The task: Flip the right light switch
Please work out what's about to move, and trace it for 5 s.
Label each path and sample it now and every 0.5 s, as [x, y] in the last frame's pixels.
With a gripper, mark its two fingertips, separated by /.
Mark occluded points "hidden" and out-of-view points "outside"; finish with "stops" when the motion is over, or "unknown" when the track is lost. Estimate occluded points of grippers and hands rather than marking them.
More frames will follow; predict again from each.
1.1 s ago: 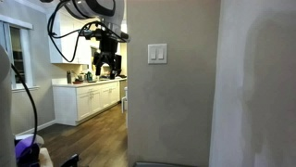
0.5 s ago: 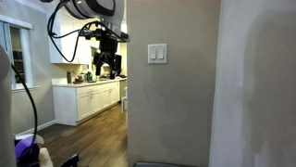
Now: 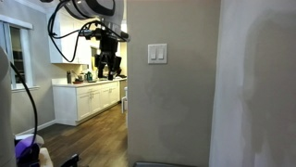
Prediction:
gripper: [110, 80]/[101, 78] [120, 74]/[117, 74] [135, 66]/[135, 66] [144, 61]/[144, 62] [150, 59]/[150, 59] [153, 60]/[153, 60] [154, 61]/[154, 61] [154, 61]/[154, 61] [158, 57]/[158, 57] [161, 58]/[160, 58] [163, 57]/[162, 57]

